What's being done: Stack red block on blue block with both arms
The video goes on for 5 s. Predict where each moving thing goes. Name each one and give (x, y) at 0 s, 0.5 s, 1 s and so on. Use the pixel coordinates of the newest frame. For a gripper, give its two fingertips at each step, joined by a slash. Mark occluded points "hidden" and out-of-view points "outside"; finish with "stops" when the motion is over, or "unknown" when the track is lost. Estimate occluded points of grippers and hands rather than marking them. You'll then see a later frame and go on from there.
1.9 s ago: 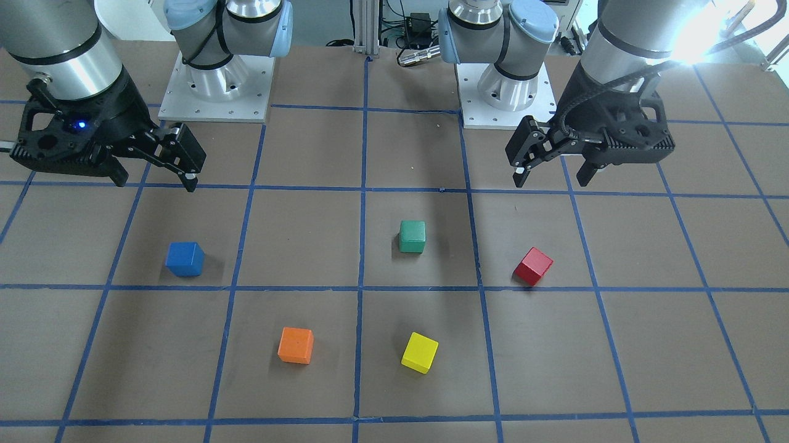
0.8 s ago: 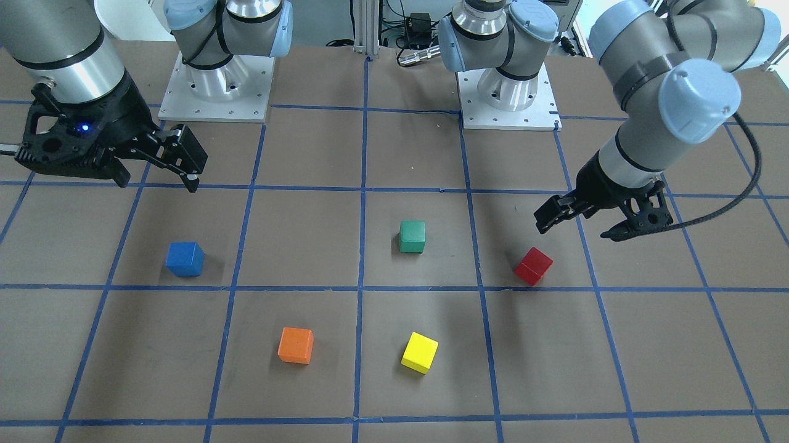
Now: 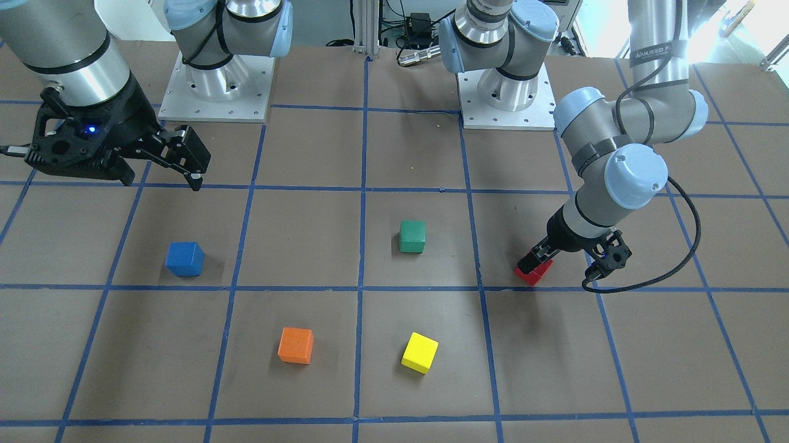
red block: (534, 266) (534, 266) (511, 269) (473, 274) (377, 257) (334, 255) (321, 257) stops
robot's left gripper: (552, 246)/(524, 269) (546, 249)/(519, 271) (545, 262)/(526, 274) (484, 264)/(456, 270) (382, 244)/(354, 247) (338, 247)/(312, 250) (335, 251)/(304, 255) (371, 267)/(322, 273) (470, 258)/(417, 268) (550, 217)/(496, 224) (566, 197)/(511, 202)
robot's right gripper: (197, 186)/(135, 182) (196, 186)/(133, 182) (194, 186)/(131, 181) (193, 186)/(130, 181) (192, 186)/(129, 181) (192, 186)/(129, 181) (193, 186)/(130, 181) (206, 186)/(145, 180) (298, 205)/(244, 197) (342, 246)/(296, 235) (343, 256)/(301, 243)

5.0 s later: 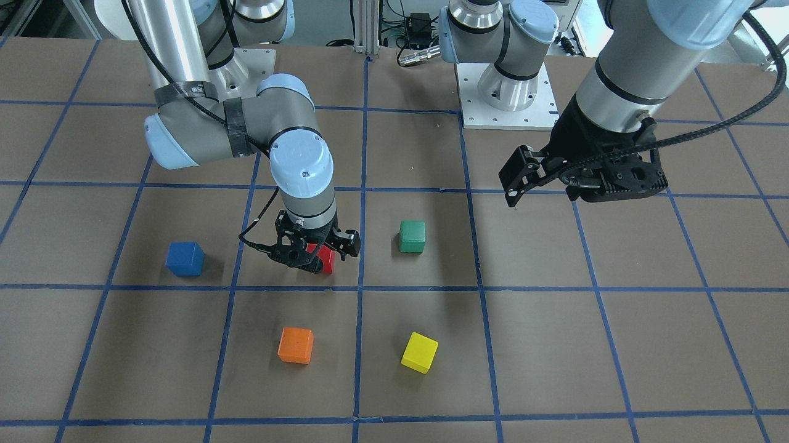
red block: (320, 256) (320, 257) (320, 258) (284, 251) (219, 237) (193, 235) (185, 239) (176, 243) (173, 246) stops
robot's right gripper: (343, 256)/(301, 243) (341, 257)/(301, 245) (340, 261)/(306, 251) (325, 263)/(300, 257) (246, 241)/(218, 238) (186, 237)/(158, 235) (183, 244)/(155, 242) (190, 248)/(162, 247) stops

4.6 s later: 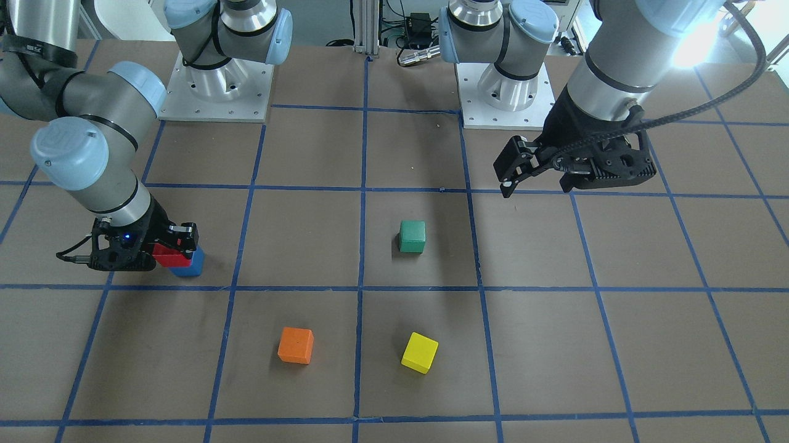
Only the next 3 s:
robot's right gripper: (189, 256)/(161, 256) (189, 253)/(161, 253) (191, 252)/(163, 252) (193, 252)/(163, 251) (183, 250)/(141, 250) (165, 221)/(108, 219) (204, 182)/(141, 178)

